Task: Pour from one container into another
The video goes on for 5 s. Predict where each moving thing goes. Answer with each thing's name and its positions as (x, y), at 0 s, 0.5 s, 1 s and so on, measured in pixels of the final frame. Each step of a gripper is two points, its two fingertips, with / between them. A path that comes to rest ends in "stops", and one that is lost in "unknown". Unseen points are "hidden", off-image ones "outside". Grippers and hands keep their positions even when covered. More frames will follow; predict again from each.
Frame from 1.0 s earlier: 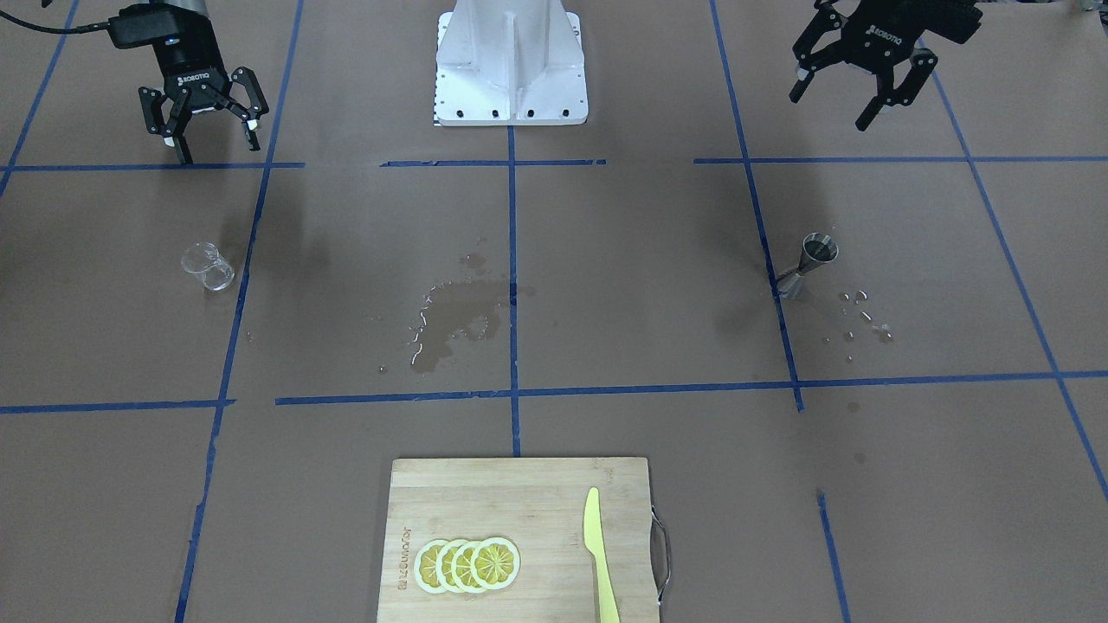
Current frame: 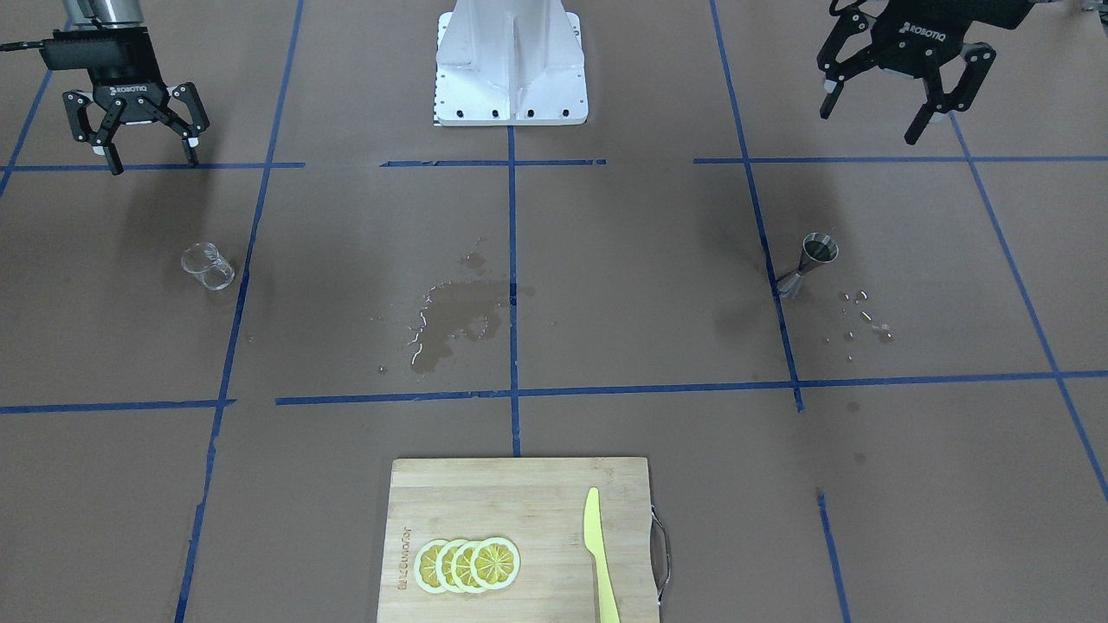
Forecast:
robot's left gripper: (954, 146)/(866, 124) (1096, 190)/(993, 168) outside outside outside outside outside outside outside stops
robot's right gripper: (161, 171)/(88, 178) (47, 170)/outside outside outside outside outside outside stops

